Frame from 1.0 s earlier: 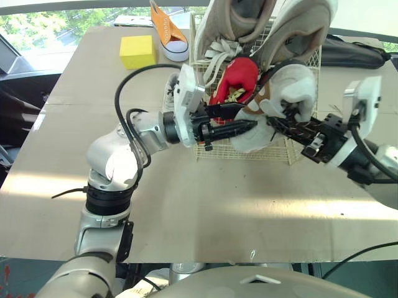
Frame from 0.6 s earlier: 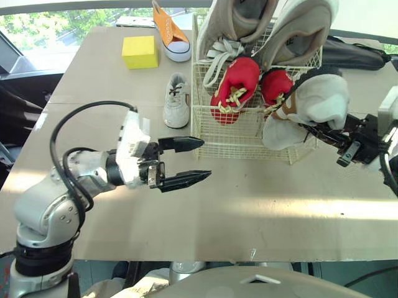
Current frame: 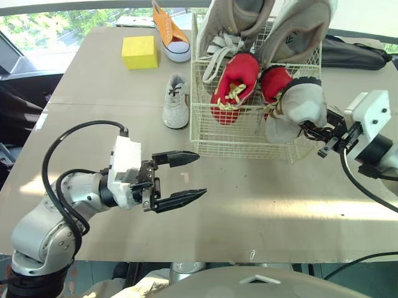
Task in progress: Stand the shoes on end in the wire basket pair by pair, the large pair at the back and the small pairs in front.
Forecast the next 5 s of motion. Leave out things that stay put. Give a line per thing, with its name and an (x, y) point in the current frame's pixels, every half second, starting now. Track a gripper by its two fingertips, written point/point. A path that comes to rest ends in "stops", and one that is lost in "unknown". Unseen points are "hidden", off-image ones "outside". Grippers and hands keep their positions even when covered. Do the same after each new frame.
small white shoe with brown markings: (295, 110) (294, 121) (298, 122) (300, 122) (304, 125) stops
small white shoe with brown markings: (177, 101) (177, 101) (177, 101) (177, 101) (184, 104) (187, 107) (182, 116) (170, 120) (169, 120) (162, 102) (165, 54)
left gripper: (200, 156)/(208, 190) (204, 147)/(214, 180) (156, 109)/(161, 115) (168, 94)/(170, 96) (177, 102)/(179, 104) (180, 107)/(183, 109) (173, 117)/(176, 119) (162, 122)/(164, 124) (162, 122)/(164, 123) (153, 105)/(156, 107) (152, 56)/(155, 60)
right gripper: (302, 114)/(297, 124) (301, 119)/(286, 145) (339, 123)/(316, 161) (323, 120)/(297, 174) (316, 110)/(287, 170) (292, 106)/(269, 161) (287, 99)/(270, 157) (290, 105)/(275, 162) (297, 100)/(282, 156) (300, 99)/(284, 154) (305, 88)/(284, 137)

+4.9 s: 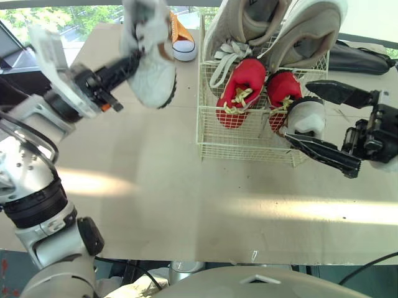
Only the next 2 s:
small white shoe with brown markings: (149, 51) (227, 64) (237, 92) (239, 107) (241, 122)
left gripper: (139, 52)/(142, 56) (205, 70)/(210, 76) (215, 94)/(220, 103) (197, 123)/(206, 136) (179, 152)/(193, 170)
right gripper: (305, 85)/(284, 135) (304, 99)/(285, 147) (323, 115)/(300, 159) (335, 126)/(316, 167) (347, 136)/(331, 175)

